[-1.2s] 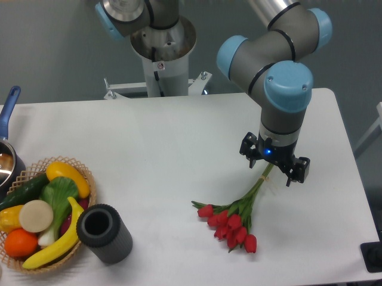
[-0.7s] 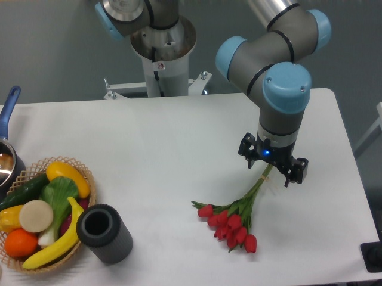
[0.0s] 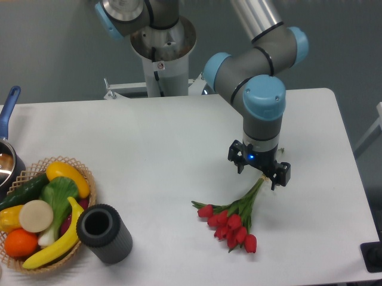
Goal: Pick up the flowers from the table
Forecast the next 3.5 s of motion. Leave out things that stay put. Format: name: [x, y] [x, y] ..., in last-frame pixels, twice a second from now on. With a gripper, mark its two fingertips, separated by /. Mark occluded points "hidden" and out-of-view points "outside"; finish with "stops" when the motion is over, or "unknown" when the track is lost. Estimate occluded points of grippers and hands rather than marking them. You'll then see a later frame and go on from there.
bouquet of red tulips: [239, 213] [239, 213] [239, 213] [240, 214] [242, 215] [250, 219] [261, 219] [267, 219]
gripper: [272, 187]/[241, 172] [266, 188]/[238, 171] [267, 192]/[239, 176] [267, 199]/[242, 184] [256, 195]/[253, 194] [262, 195]/[262, 195] [277, 192]/[276, 192] [283, 186]/[282, 185]

